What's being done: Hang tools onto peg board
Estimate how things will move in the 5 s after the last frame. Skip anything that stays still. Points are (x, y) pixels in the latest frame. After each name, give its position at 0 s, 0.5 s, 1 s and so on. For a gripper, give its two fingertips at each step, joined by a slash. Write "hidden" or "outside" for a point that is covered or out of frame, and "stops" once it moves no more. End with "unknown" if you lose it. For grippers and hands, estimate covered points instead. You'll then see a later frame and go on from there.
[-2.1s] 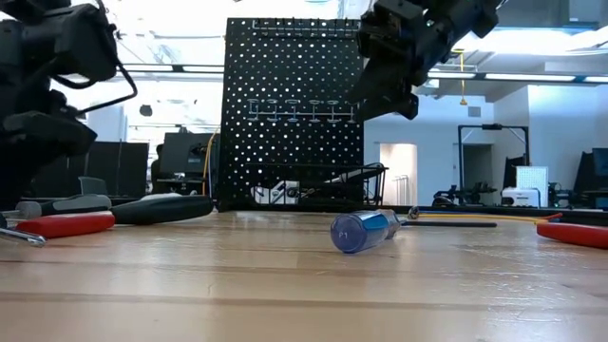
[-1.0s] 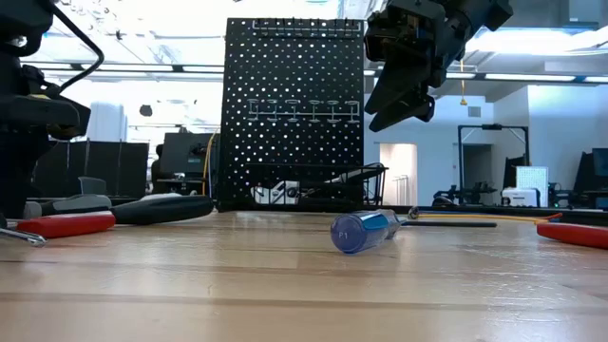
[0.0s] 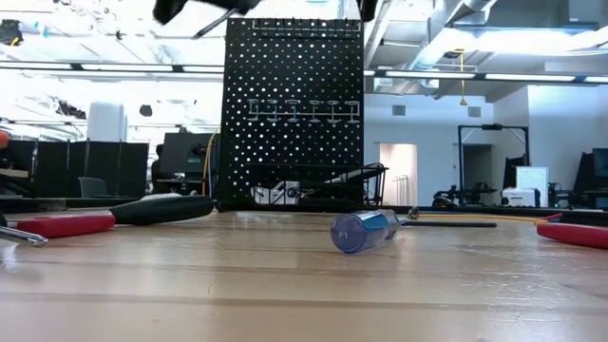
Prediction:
gray and black screwdriver: (235, 10) hidden hidden hidden hidden hidden (260, 6) (263, 11) (264, 18) (264, 25) (264, 25)
robot's left gripper: (244, 11)/(244, 11) outside outside (266, 3)/outside outside (257, 5)/(257, 5) (260, 31)/(260, 31) (263, 49)/(263, 49) (261, 66)/(264, 64) (239, 62)/(249, 55) (208, 58)/(215, 47)
robot's right gripper: outside outside outside outside outside outside outside outside outside outside (382, 4)/(378, 46)

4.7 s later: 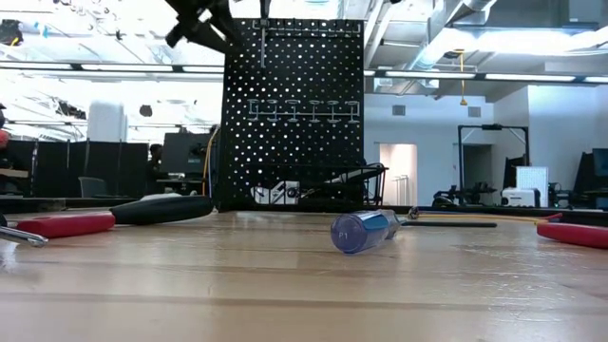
black-handled screwdriver: (141, 212) (141, 212) (141, 212) (145, 212) (168, 194) (232, 86) hidden hidden hidden hidden hidden
red-handled screwdriver: (67, 224) (67, 224) (67, 224) (69, 224) (78, 224) (105, 222) (121, 224) (128, 224) stops
robot's left gripper: (232, 53)/(242, 44) (174, 72)/(181, 59) (72, 163)/(86, 155) (91, 216)/(100, 213) (125, 217)/(127, 217) (221, 73)/(221, 72) outside outside outside outside outside
robot's right gripper: outside (399, 52)/(398, 89) (394, 42)/(395, 85) (382, 26)/(386, 74) (356, 7)/(361, 56) outside/(342, 25) outside outside outside outside outside

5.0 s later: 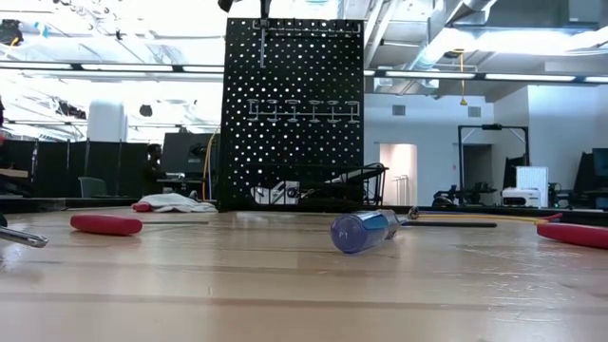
black-handled screwdriver: hidden hidden (277, 6) (278, 9) (279, 9) (282, 11) (283, 17) stops
robot's left gripper: outside (288, 13)/(288, 13) (280, 30)/(280, 30) (279, 35)/(279, 35) (280, 34)/(280, 34) (279, 37)/(279, 37) (285, 54)/(285, 53) (274, 72)/(283, 66) (265, 62)/(275, 54) (254, 66)/(260, 60) (209, 86)/(215, 79)
robot's right gripper: outside outside outside outside outside outside outside outside outside (420, 86)/(416, 116) (437, 190)/(393, 194)

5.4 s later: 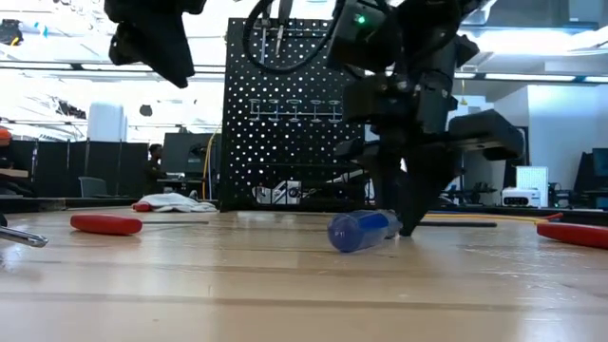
black-handled screwdriver: (283, 21) (283, 21) (283, 21) (280, 20) (273, 13) (272, 22) (267, 45) stops
clear blue screwdriver: (369, 229) (304, 128) hidden hidden hidden hidden hidden hidden hidden hidden hidden
metal ring tool rack: (307, 28) (307, 28) (307, 28) (304, 26) (298, 15) (283, 49) (269, 65) stops
robot's left gripper: (186, 85)/(192, 76) (146, 63)/(152, 56) (144, 41)/(148, 34) (144, 37)/(146, 30) (148, 33)/(150, 26) (157, 23)/(159, 16) stops
robot's right gripper: (392, 253)/(375, 249) (348, 161)/(347, 161) outside (296, 17)/(296, 17) (291, 1)/(291, 1) outside outside outside outside outside outside

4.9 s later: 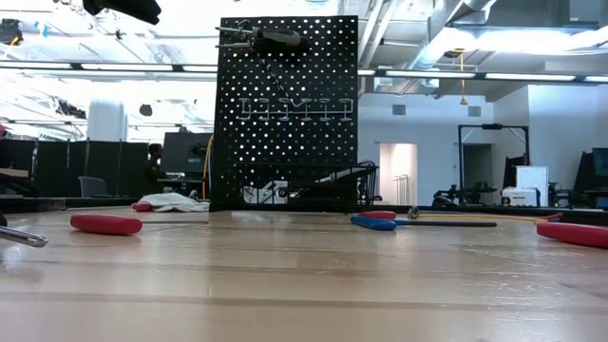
robot's left gripper: (159, 21)/(161, 13) (158, 22)/(160, 14) (155, 24)/(157, 15) (154, 26)/(158, 17) (155, 23)/(161, 13) (135, 22)/(138, 9) (143, 32)/(140, 24) (138, 26)/(138, 26) (145, 78)/(145, 77) stops
robot's right gripper: outside (358, 150)/(359, 151) (357, 140)/(356, 156) (419, 35)/(415, 52) (469, 27)/(468, 29) (473, 45)/(472, 46) (470, 78)/(470, 79) (476, 115)/(476, 116) (478, 121)/(478, 123) stops

